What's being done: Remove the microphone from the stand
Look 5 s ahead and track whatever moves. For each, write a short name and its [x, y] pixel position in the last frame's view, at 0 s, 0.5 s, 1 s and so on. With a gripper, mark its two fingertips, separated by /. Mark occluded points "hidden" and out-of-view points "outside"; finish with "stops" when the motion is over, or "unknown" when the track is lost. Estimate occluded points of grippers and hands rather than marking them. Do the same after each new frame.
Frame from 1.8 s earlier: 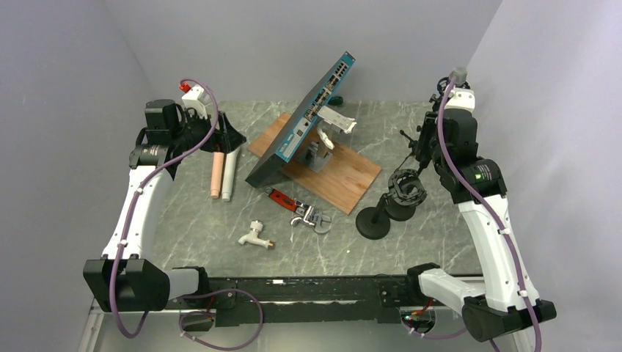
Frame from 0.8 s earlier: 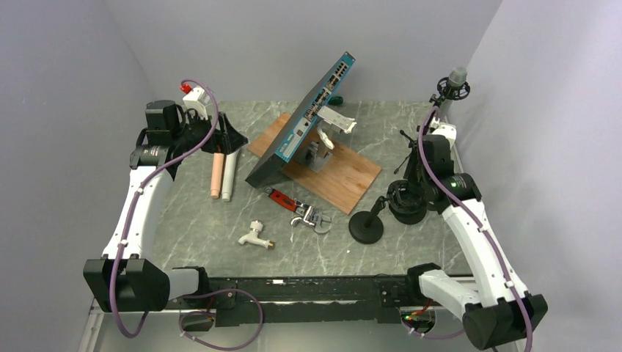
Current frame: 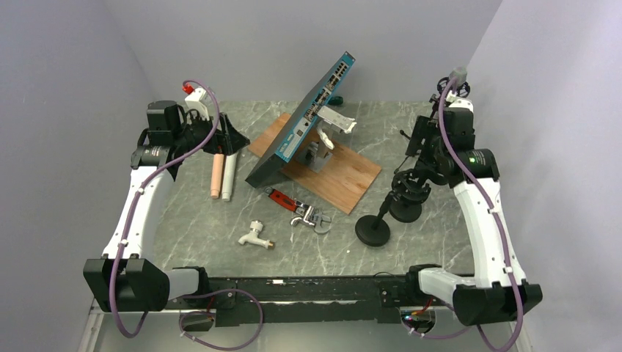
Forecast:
black round-base stand with shock mount: [393, 208] [394, 209] [394, 209] [394, 209] [392, 208] [389, 209] [374, 213] [368, 218] stops
robot's left gripper: [229, 137]/[249, 141] [260, 133]/[277, 153] [365, 182]/[378, 209] [384, 196]/[399, 217] [386, 201]/[395, 213] [388, 204]/[391, 209] [374, 210]/[378, 216] [370, 213]/[372, 219] [365, 218]/[368, 224] [359, 207]/[370, 233] [352, 203]/[362, 234]
robot's right gripper: [414, 147]/[444, 155] [414, 159]/[445, 168] [413, 168]/[444, 177] [413, 171]/[444, 181] [409, 171]/[438, 182] [406, 164]/[433, 177] [404, 164]/[431, 175] [410, 156]/[441, 165] [403, 169]/[433, 176] [403, 160]/[434, 169] [426, 141]/[458, 157]

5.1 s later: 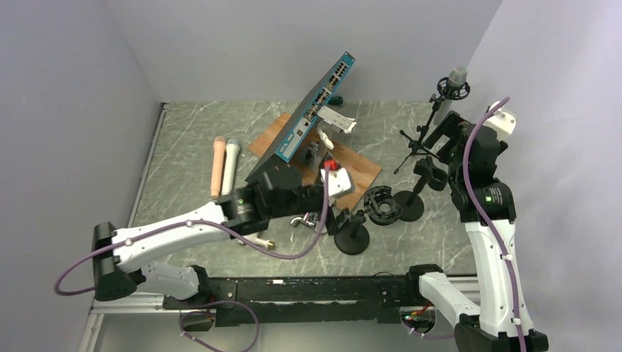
robot's left gripper: [349, 182]/[361, 216] [272, 133]/[298, 167] [279, 145]/[302, 174] [274, 141]/[299, 170] [273, 140]/[298, 168] [270, 139]/[295, 167] stops
robot's right gripper: [435, 132]/[466, 150] [433, 99]/[457, 122] [409, 90]/[433, 107] [431, 71]/[454, 83] [450, 69]/[471, 80] [452, 72]/[461, 76] [450, 70]/[459, 74] [458, 57]/[458, 58] [462, 44]/[482, 52] [453, 62]/[480, 75] [451, 74]/[471, 84]

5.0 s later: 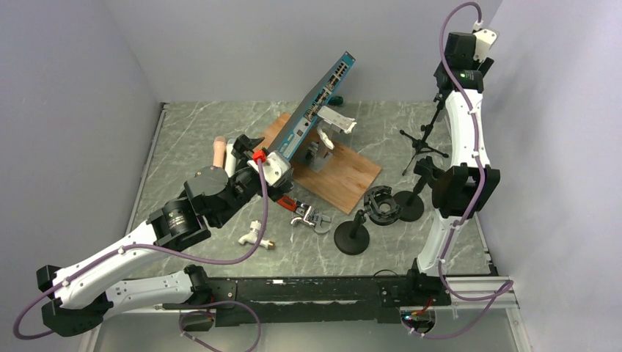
grey microphone: hidden hidden hidden hidden hidden hidden [435, 62] [369, 128] [351, 161] [343, 164] [309, 158]
robot's left gripper: [265, 139]/[292, 167] [265, 139]/[292, 167] [262, 138]/[290, 166] [262, 138]/[289, 166] [262, 138]/[290, 166] [258, 136]/[287, 163] [248, 132]/[279, 156] [305, 131]/[327, 159] [348, 151]/[366, 179] [350, 161]/[355, 167] [326, 163]/[333, 173]
robot's right gripper: [450, 74]/[470, 84] [446, 73]/[466, 82] [451, 70]/[465, 77] [450, 67]/[464, 72] [466, 32]/[481, 39] outside/[503, 9] [453, 39]/[471, 46] [388, 108]/[398, 108] [373, 137]/[379, 135] [369, 140]/[374, 139] [401, 138]/[424, 138]

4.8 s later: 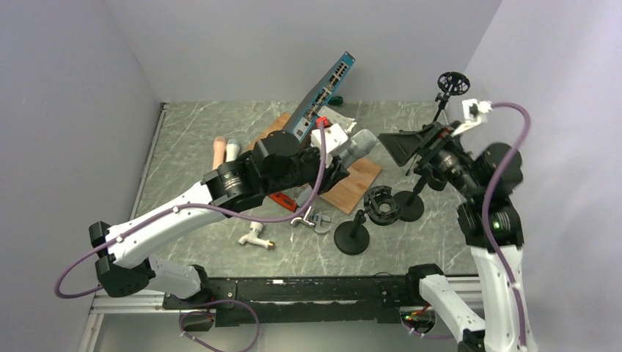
grey microphone: [337, 166] [248, 139] [191, 155] [193, 160] [199, 165] [205, 168] stops
robot's left gripper: [341, 162]/[348, 172] [252, 139]/[264, 146] [178, 136]/[190, 135] [190, 156]/[199, 156] [203, 164]/[210, 162] [201, 166]/[211, 163] [199, 167]/[217, 160] [196, 145]/[217, 137] [214, 136]/[235, 132] stops
robot's right gripper: [382, 133]/[402, 132] [405, 136]/[426, 141] [404, 138]/[425, 144] [407, 142]/[428, 147] [406, 141]/[427, 147] [405, 142]/[428, 149] [421, 99]/[454, 112] [416, 101]/[445, 116] [416, 126]/[442, 140] [425, 121]/[446, 127] [431, 113]/[432, 113]

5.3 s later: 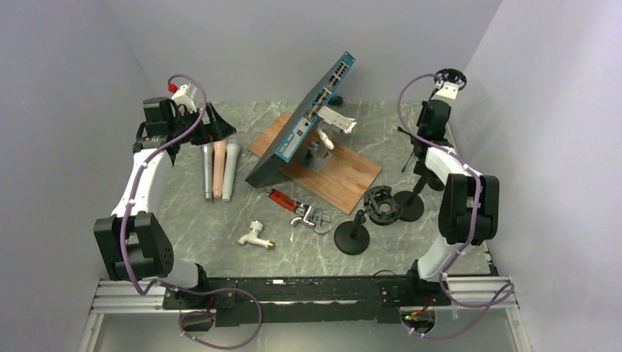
black tripod microphone stand: [431, 118] [437, 97] [431, 88] [368, 128] [328, 180] [304, 214] [305, 213] [301, 212] stops
robot's left gripper: [216, 133]/[235, 130] [216, 133]/[235, 130] [216, 133]/[235, 130] [221, 138]/[240, 135] [219, 141]/[240, 139] [225, 159]/[245, 160] [239, 198]/[257, 201] [267, 222]/[278, 229] [289, 231]/[296, 235] [298, 230]/[304, 233] [302, 234]/[304, 234]
robot's right gripper: [431, 112]/[433, 113] [432, 93]/[433, 94] [435, 81]/[437, 82] [382, 118]/[383, 117] [344, 170]/[344, 169] [312, 208]/[314, 208] [305, 209]/[307, 209] [300, 211]/[302, 210] [298, 215]/[299, 214] stops

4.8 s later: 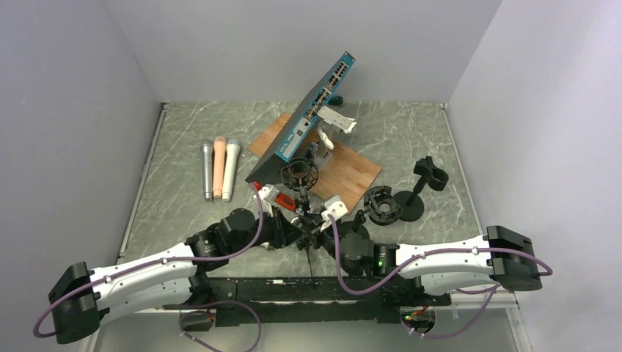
black tripod microphone stand: [301, 215] [295, 220] [298, 217] [298, 218] [297, 220] [291, 218] stops
robot's left gripper: [303, 232]/[305, 232] [298, 237]/[298, 236] [304, 237]/[304, 231] [286, 237]/[292, 229] [284, 236]/[293, 241] [265, 211]/[276, 225] [254, 214]/[272, 220] [276, 236]/[286, 238] [290, 236]/[296, 236] stops
robot's right gripper: [300, 215]/[302, 214] [294, 222]/[295, 221] [297, 218]/[299, 217] [296, 221]/[298, 220] [296, 228]/[298, 226] [292, 231]/[292, 229] [285, 218]/[286, 217] [293, 231]/[302, 214] [293, 228]/[304, 214] [295, 226]/[307, 213] [286, 224]/[297, 211]

